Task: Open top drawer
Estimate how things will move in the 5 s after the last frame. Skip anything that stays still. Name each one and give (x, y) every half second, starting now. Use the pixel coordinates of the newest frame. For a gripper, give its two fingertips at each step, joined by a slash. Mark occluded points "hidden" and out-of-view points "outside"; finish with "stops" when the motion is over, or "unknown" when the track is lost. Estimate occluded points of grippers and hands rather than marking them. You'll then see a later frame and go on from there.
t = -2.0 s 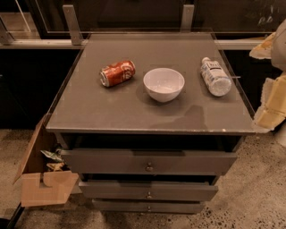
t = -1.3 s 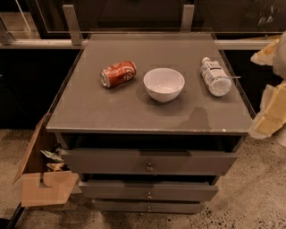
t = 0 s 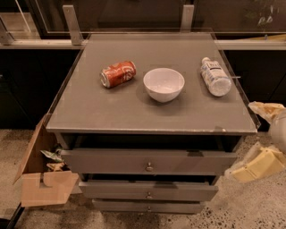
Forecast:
robot gripper with yellow fingers: (249, 105)/(227, 174) (247, 110)/(223, 180) (240, 124)/(215, 193) (232, 138)/(207, 205) (219, 145)/(196, 208) (206, 152)/(187, 203) (196, 162)/(186, 187) (190, 170)/(189, 174) (185, 163)/(184, 166) (179, 154)/(178, 158) (175, 147)/(174, 150)

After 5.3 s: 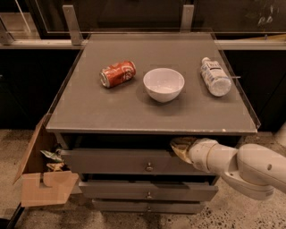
robot gripper with yellow fingers: (172, 142)/(171, 144) (170, 141)/(169, 144) (170, 142)/(169, 145) (168, 144)/(167, 147) (169, 145)/(168, 148) (170, 148)/(169, 150) (185, 155)/(185, 158) (185, 153)/(184, 156) stops

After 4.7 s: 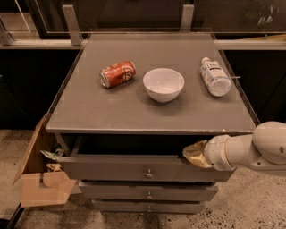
gray top drawer: (149, 161) (149, 162) (149, 163) (149, 165) (149, 166) (149, 167) (149, 169) stops
robot gripper with yellow fingers: (184, 151)/(183, 153) (183, 152)/(183, 155) (183, 155)/(182, 158) (184, 158)/(184, 161) (185, 161)/(184, 164) (185, 163)/(184, 166) (185, 166)/(185, 169) (186, 169)/(186, 172) (188, 166)/(187, 169) (186, 162)/(186, 165) (178, 162)/(178, 165)

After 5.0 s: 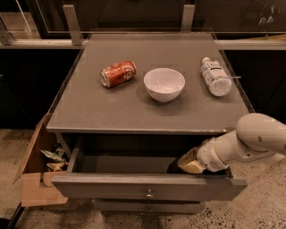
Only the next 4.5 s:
gray top drawer: (149, 171) (149, 175) (149, 178) (148, 182) (148, 187) (147, 190) stops
robot gripper with yellow fingers: (178, 162)/(178, 165) (178, 168)/(178, 171) (180, 178)/(180, 181) (182, 184)/(182, 187) (185, 191)/(185, 194) (189, 198)/(188, 201) (187, 191)/(187, 194) (181, 163)/(182, 174) (177, 149)/(185, 184) (178, 153)/(185, 192)

